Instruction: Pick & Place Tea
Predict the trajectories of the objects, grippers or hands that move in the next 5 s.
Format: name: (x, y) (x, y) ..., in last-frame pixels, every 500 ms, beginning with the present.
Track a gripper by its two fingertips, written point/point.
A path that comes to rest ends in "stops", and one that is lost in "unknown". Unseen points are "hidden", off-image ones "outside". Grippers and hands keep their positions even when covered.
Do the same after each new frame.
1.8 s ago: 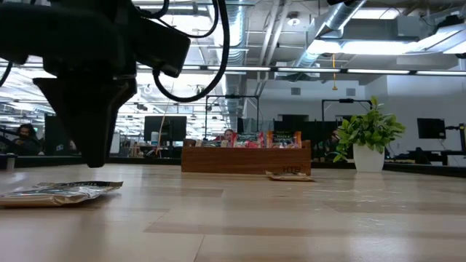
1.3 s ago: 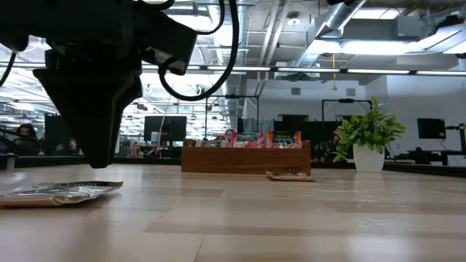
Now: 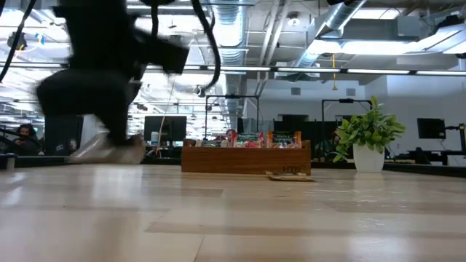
beige tea packet: (108, 151) (193, 98) (200, 108) (206, 117) (207, 126) (207, 134) (207, 139) (207, 141) (207, 143) (209, 146) (209, 146)
robot's left gripper: (119, 146)/(119, 146) (193, 86)/(193, 86) (202, 92)/(202, 92) (211, 107)/(211, 107) (211, 117)/(211, 117) (213, 126)/(213, 126) (214, 131)/(214, 131) (214, 132)/(214, 132) (215, 132)/(215, 132) (217, 129)/(216, 135) (218, 107)/(218, 115)

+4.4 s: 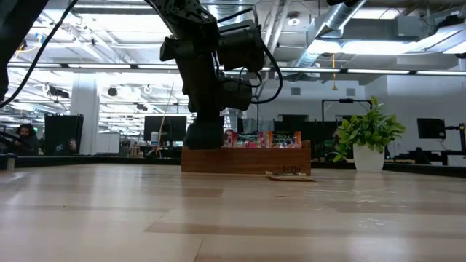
beige tea packet: (290, 176) (290, 176) (290, 176) (290, 176) (290, 176) (290, 176) (290, 176) (290, 176) (290, 176) (297, 179) (305, 181)
robot's left gripper: (217, 129)/(216, 134) (215, 102)/(215, 111) (218, 108)/(218, 116) (183, 72)/(186, 76) (112, 86)/(116, 88) (99, 94)/(103, 98) (106, 89)/(110, 92) (100, 88)/(103, 92) stops
robot's right gripper: outside/(330, 3) outside/(329, 3) outside/(330, 3) (335, 5)/(332, 9) (315, 75)/(312, 76) (289, 113)/(290, 116) (289, 123)/(307, 130) (302, 149)/(322, 151) (295, 177)/(315, 177) (302, 183)/(317, 183) (315, 177)/(333, 178)

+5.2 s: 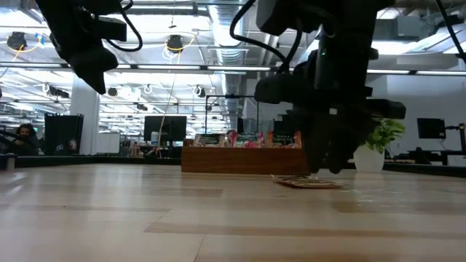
beige tea packet: (307, 182) (313, 182) (318, 182) (316, 170) (286, 109) (256, 47) (241, 25) (244, 12) (240, 14) (237, 16) (234, 19)
robot's left gripper: (98, 88)/(101, 93) (97, 89)/(100, 93) (96, 90)/(99, 94) (94, 92)/(97, 96) (96, 106)/(98, 107) (169, 63)/(173, 53) (215, 13)/outside (211, 25)/(216, 12) (218, 9)/outside (219, 11)/outside (225, 21)/(229, 8)
robot's right gripper: (314, 172)/(332, 173) (312, 180)/(330, 180) (321, 190)/(333, 191) (327, 186)/(327, 186) (307, 104)/(307, 104) (265, 44)/(265, 44) (247, 24)/(247, 24) (249, 13)/(249, 13) (248, 16)/(248, 16) (244, 16)/(244, 16) (241, 16)/(241, 16)

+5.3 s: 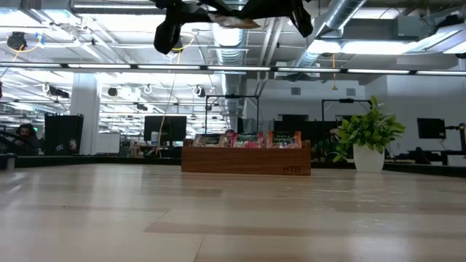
beige tea packet: (233, 20) (234, 23) (210, 70) (212, 98) (212, 118) (211, 122) (210, 124) (210, 125) (208, 129) (208, 131) (209, 133)
robot's left gripper: (228, 18)/(231, 11) (229, 16)/(229, 16) (215, 53)/(215, 53) (215, 76)/(215, 76) (221, 103)/(221, 103) (213, 113)/(213, 113) (215, 109)/(215, 109) (215, 110)/(215, 110) (212, 115)/(212, 115) stops
robot's right gripper: (242, 17)/(242, 17) (240, 16)/(241, 17) (273, 47)/(278, 58) (324, 58)/(325, 67) stops

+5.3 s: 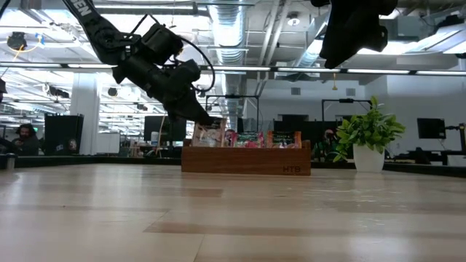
robot's left gripper: (213, 120)/(213, 120) (214, 123)/(215, 121) (213, 106)/(214, 105) (181, 53)/(182, 48) (142, 9)/(142, 0) outside outside outside (99, 5)/outside (110, 33)/(104, 26) (114, 42)/(107, 35)
robot's right gripper: (324, 59)/(328, 68) (324, 59)/(328, 68) (324, 59)/(328, 68) (326, 48)/(327, 57) (357, 3)/(356, 4) (390, 1)/(390, 1) (416, 9)/(416, 10) outside outside outside outside

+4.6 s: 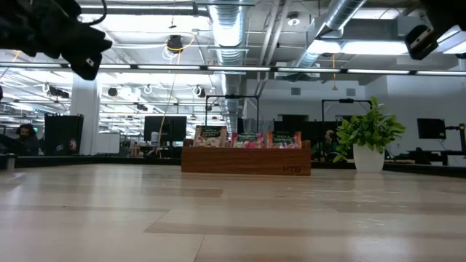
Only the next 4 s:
robot's left gripper: (111, 41)/(105, 34) (114, 44)/(108, 37) (120, 57)/(116, 51) stops
robot's right gripper: outside outside (430, 11)/(429, 11) (411, 30)/(411, 31) stops

